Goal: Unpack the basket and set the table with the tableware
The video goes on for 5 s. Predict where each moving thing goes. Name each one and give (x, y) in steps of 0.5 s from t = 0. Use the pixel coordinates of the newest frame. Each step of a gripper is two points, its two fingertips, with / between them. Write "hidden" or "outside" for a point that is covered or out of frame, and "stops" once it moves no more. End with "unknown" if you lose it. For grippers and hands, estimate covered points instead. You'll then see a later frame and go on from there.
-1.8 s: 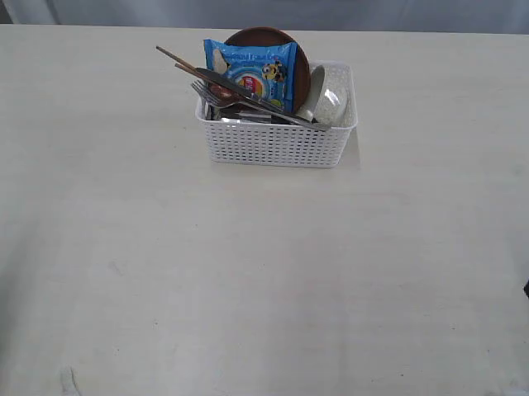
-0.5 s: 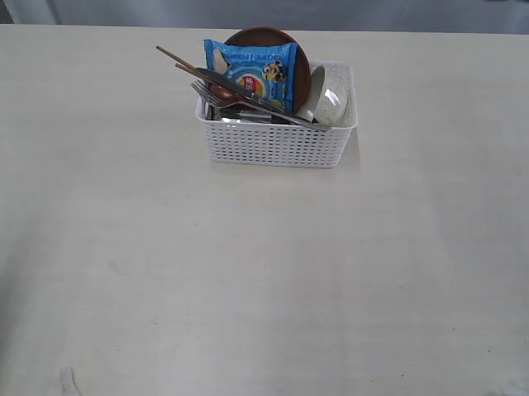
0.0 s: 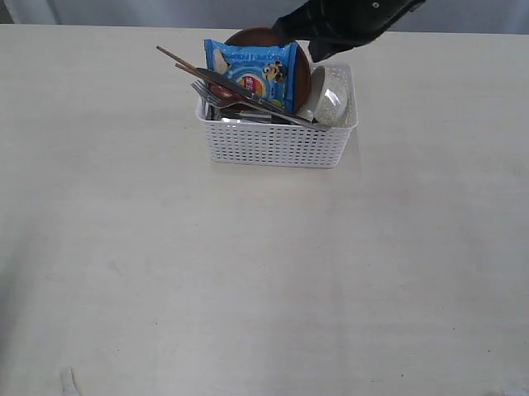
metal fork: (255, 108) (255, 108) (255, 109) (248, 113) (216, 127) (183, 141) (153, 163) (132, 216) (135, 237) stops
robot's right gripper: (311, 54)/(312, 54) (228, 77)/(248, 65) (232, 113)/(251, 98) (241, 109)/(243, 108) (232, 89)/(234, 88) (198, 62)/(201, 62) (120, 166)/(125, 165) (134, 204)/(138, 204) (140, 220)/(144, 221) (142, 214)/(146, 214) (127, 215)/(142, 216)

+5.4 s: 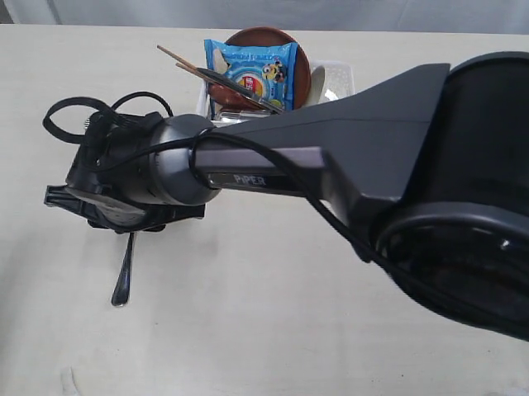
metal table knife: (251, 96) (251, 96) (251, 96) (251, 96) (251, 96) (251, 96) (255, 84) (259, 66) (252, 104) stops
robot's right gripper: (116, 211)/(149, 214) (91, 113)/(133, 102) (249, 59)/(275, 35) (269, 84)/(288, 69) (257, 95)/(274, 78) (249, 108)/(265, 92) (254, 106)/(259, 100) (254, 53)/(255, 52) (256, 56)/(256, 56) (238, 110)/(254, 92) (238, 117)/(251, 103)

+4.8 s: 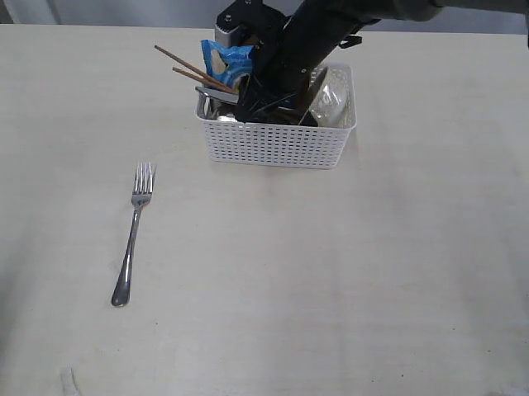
metal table knife: (252, 104) (254, 99) (253, 98) (250, 94) (248, 76) (249, 42) (208, 23) (75, 141) (75, 210) (95, 228) (105, 235)
robot's right gripper: (240, 118)/(253, 104) (236, 108)/(250, 94) (238, 104)/(252, 89) (247, 96)/(248, 95) (241, 68)/(242, 67) (235, 25)/(236, 25) outside (44, 109)/(46, 110) (76, 185)/(77, 186) (101, 198)/(102, 199) (109, 212)/(110, 213)

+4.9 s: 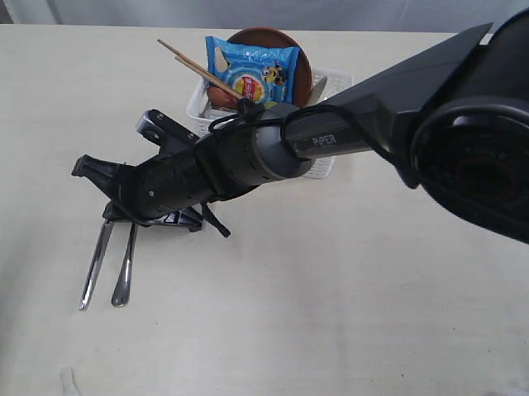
dark red wooden spoon: (246, 107) (246, 107) (246, 107) (246, 107) (246, 107) (246, 107) (246, 107) (246, 107) (250, 105) (255, 97) (255, 82)
wooden chopstick: (226, 86) (226, 86) (226, 86) (226, 86) (226, 86) (226, 86) (226, 86) (226, 86) (227, 84) (230, 79) (234, 70)
robot's right gripper: (109, 212)/(111, 213) (113, 209)/(114, 210) (112, 210)/(113, 210) (103, 206)/(121, 214) (76, 161)/(98, 169) (108, 16)/(133, 14) (233, 35)/(249, 26) (212, 75)/(238, 55) (205, 101)/(231, 84) (212, 85)/(223, 77) (205, 39)/(216, 32)

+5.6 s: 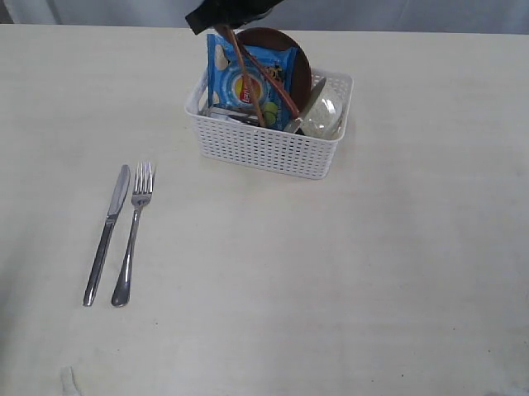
dark red wooden spoon: (255, 64) (264, 24) (377, 13) (413, 67) (424, 134) (434, 202) (423, 202) stops
wooden chopstick: (240, 60) (246, 22) (342, 8) (387, 58) (412, 122) (438, 186) (469, 172) (475, 172) stops
robot's right gripper: (202, 15)/(213, 8) outside outside (439, 70)/(453, 74) (417, 158)/(429, 162) (405, 156)/(432, 164) (385, 35)/(412, 42) (392, 50)/(421, 53) (204, 91)/(226, 73) (186, 111)/(205, 78) (172, 121)/(193, 93)

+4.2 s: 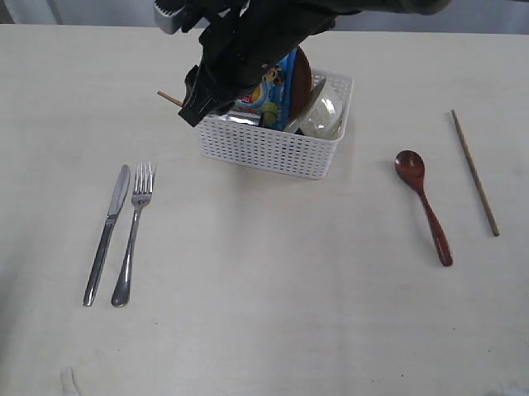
wooden chopstick: (217, 122) (217, 122) (217, 122) (213, 115) (213, 94) (263, 31) (438, 29) (467, 128) (460, 183) (440, 195) (436, 196)
robot's right gripper: (190, 111)/(209, 88) (182, 108)/(203, 77) (175, 116)/(189, 98) (181, 107)/(184, 103) (170, 72)/(173, 68) outside outside (438, 100)/(443, 101) (442, 137)/(447, 138) (420, 54)/(441, 59) (314, 65)/(337, 64)

